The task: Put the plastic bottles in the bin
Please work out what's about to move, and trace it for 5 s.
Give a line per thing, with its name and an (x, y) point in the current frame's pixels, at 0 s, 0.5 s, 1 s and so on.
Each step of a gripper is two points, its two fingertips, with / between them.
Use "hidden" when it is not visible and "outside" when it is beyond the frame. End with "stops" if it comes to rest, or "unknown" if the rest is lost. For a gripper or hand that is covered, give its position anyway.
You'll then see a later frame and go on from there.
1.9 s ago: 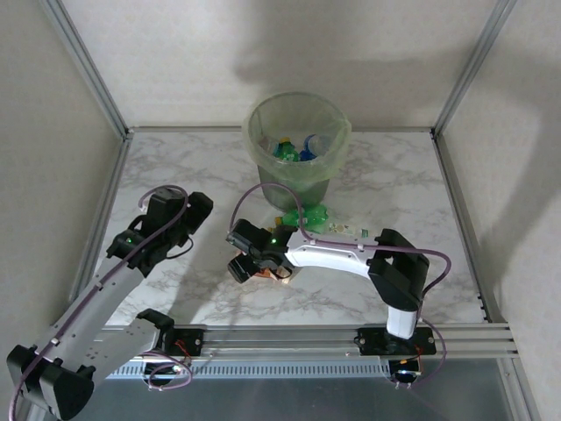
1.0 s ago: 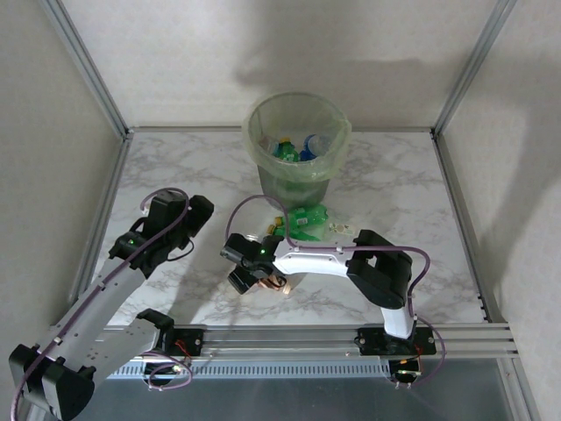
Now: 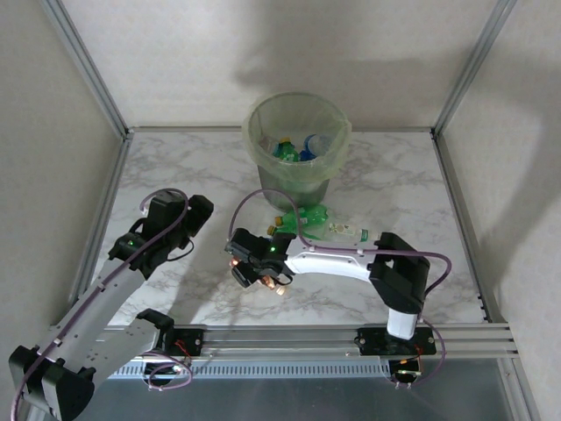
orange-label bottle: (257, 275) (269, 202) (292, 123) (296, 113) (300, 136) stops
robot's left gripper: (190, 226)/(206, 205) (190, 226)/(206, 204) (195, 218)/(211, 196) (200, 207)/(218, 188) (203, 204)/(221, 186) (216, 220)/(235, 202) (233, 217)/(254, 203) (235, 235)/(258, 223) (242, 252)/(262, 235) (246, 251)/(266, 233) (246, 256)/(265, 240)
robot's right gripper: (242, 274)/(258, 262) (237, 215)/(256, 205) (283, 104)/(304, 106) (283, 97)/(308, 106) (289, 92)/(315, 102) (287, 150)/(318, 150) (313, 182)/(345, 182) (311, 187)/(343, 190) (312, 187)/(344, 192) (324, 194)/(356, 199) (322, 195)/(355, 197)

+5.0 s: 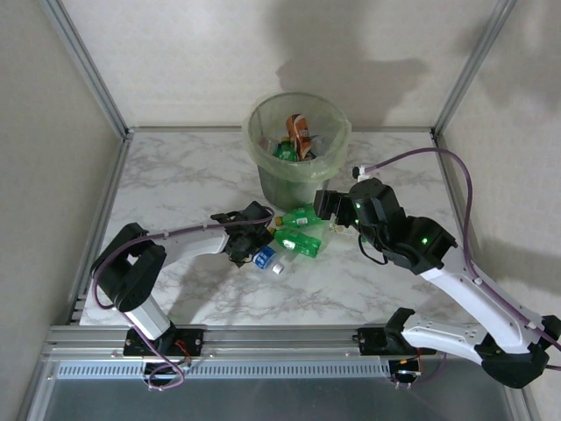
clear bottle with blue label: (260, 254) (258, 253) (258, 236) (268, 194) (278, 118) (279, 115) (293, 141) (296, 151) stops
clear bottle with green-white label: (351, 232) (351, 232) (351, 232) (351, 232) (351, 232) (351, 232) (351, 232) (351, 232) (351, 232) (346, 240) (345, 246)
robot's left gripper: (246, 256)/(265, 240) (246, 252)/(260, 241) (243, 236)/(258, 225) (259, 177)/(276, 169) (265, 111)/(281, 100) (265, 108)/(284, 95) (260, 106)/(284, 92) (224, 119)/(248, 106) (207, 173)/(230, 159) (210, 175)/(231, 161) (218, 179)/(238, 165)
robot's right gripper: (322, 195)/(355, 197) (324, 193)/(356, 197) (331, 190)/(363, 198) (351, 187)/(381, 203) (352, 187)/(381, 204) (358, 185)/(388, 202) (368, 183)/(396, 202) (360, 195)/(381, 212) (346, 206)/(364, 219) (337, 221)/(358, 234) (330, 236)/(353, 249)

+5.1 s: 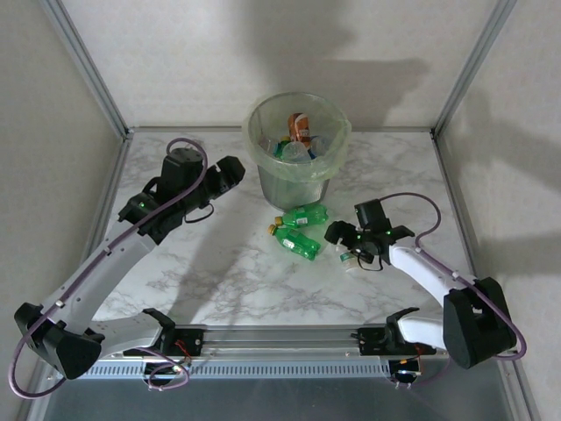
clear bottle with green-white label: (345, 247) (343, 247) (341, 246) (353, 230) (366, 214) (364, 188) (336, 140) (317, 118) (331, 104) (314, 125) (300, 141)
robot's left gripper: (219, 179)/(239, 166) (221, 186)/(240, 173) (216, 188)/(235, 175) (215, 189)/(235, 175) (217, 188)/(236, 173) (222, 188)/(241, 174) (231, 189)/(249, 176) (237, 194)/(255, 182) (228, 187)/(243, 171) (234, 185)/(250, 169) (236, 196)/(253, 180)
robot's right gripper: (330, 237)/(353, 250) (327, 233)/(355, 241) (329, 236)/(350, 240) (335, 231)/(352, 235) (354, 214)/(372, 220) (372, 173)/(390, 182) (342, 133)/(361, 142) (303, 106)/(325, 110) (331, 86)/(352, 88) (313, 93)/(333, 95) (304, 103)/(334, 105)

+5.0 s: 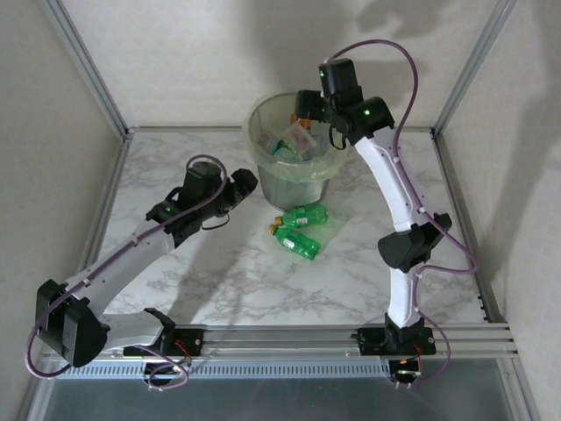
green bottle with yellow cap: (295, 242) (295, 242) (295, 242) (295, 242) (294, 243) (290, 246) (279, 249) (257, 215) (255, 217) (255, 211) (256, 177)
robot's left gripper: (236, 195)/(253, 179) (244, 229)/(258, 212) (260, 238)/(272, 220) (256, 234)/(267, 217) (231, 227)/(242, 210) (222, 227)/(235, 211) (220, 225)/(234, 209) (225, 197)/(242, 182) (230, 194)/(244, 184) (239, 191)/(245, 186) (236, 163)/(241, 158)
robot's right gripper: (304, 103)/(334, 105) (304, 147)/(334, 145) (309, 205)/(336, 203) (298, 241)/(324, 237) (291, 246)/(316, 239) (284, 255)/(305, 247) (278, 263)/(294, 255) (256, 234)/(273, 226) (250, 232)/(265, 222) (250, 232)/(267, 223) (266, 197)/(291, 186)

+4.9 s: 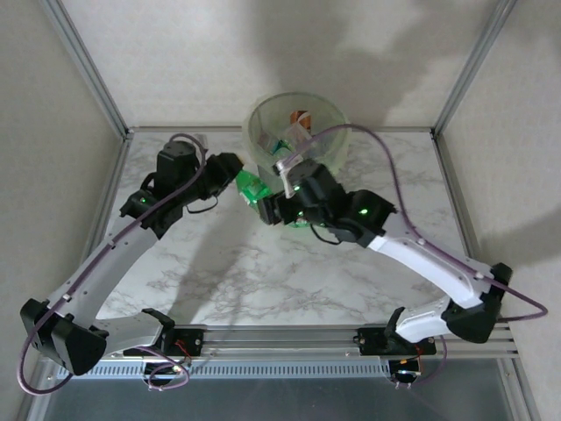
green bottle with yellow cap: (254, 190) (266, 125) (286, 83) (275, 110) (272, 126) (274, 133) (276, 134) (276, 133) (275, 133) (275, 131) (276, 126)
robot's left gripper: (237, 167)/(241, 162) (237, 99)/(240, 92) (262, 58)/(266, 51) (248, 90)/(255, 84) (248, 105)/(273, 86) (262, 105)/(284, 89) (277, 109)/(295, 97) (278, 104)/(297, 90) (273, 104)/(288, 93) (281, 109)/(298, 98) (227, 91)/(250, 72)
robot's right gripper: (263, 202)/(287, 190) (326, 150)/(356, 152) (335, 159)/(365, 165) (347, 158)/(376, 166) (343, 160)/(372, 169) (337, 159)/(365, 168) (337, 159)/(366, 167) (336, 159)/(365, 167) (338, 160)/(366, 168) (338, 164)/(366, 173) (331, 207)/(358, 215)

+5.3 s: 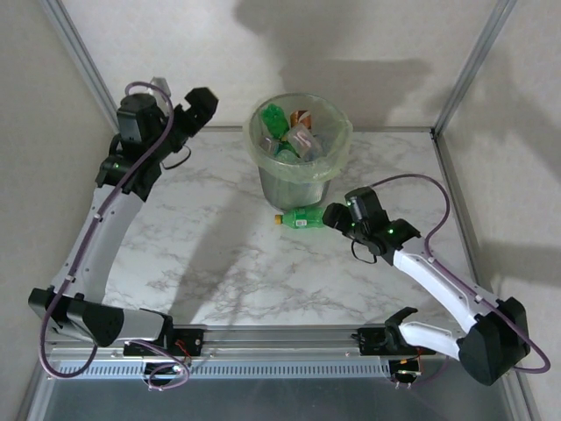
green bottle with yellow cap: (303, 218) (303, 218) (302, 218) (288, 226) (274, 235) (260, 243) (268, 218) (276, 190) (292, 154) (320, 104) (318, 124)
robot's left gripper: (195, 116)/(214, 96) (201, 170)/(212, 153) (206, 207)/(215, 191) (225, 220)/(234, 206) (234, 212)/(242, 199) (228, 210)/(237, 198) (217, 208)/(227, 196) (213, 199)/(223, 187) (221, 171)/(232, 159) stops
robot's right gripper: (330, 215)/(351, 225) (334, 208)/(343, 218) (323, 207)/(330, 215) (299, 227)/(307, 234) (281, 229)/(307, 234) (249, 243)/(273, 237) (252, 250)/(268, 245) (252, 237)/(268, 231) (300, 138)/(322, 138) (313, 106)/(334, 106) (310, 118)/(337, 114)

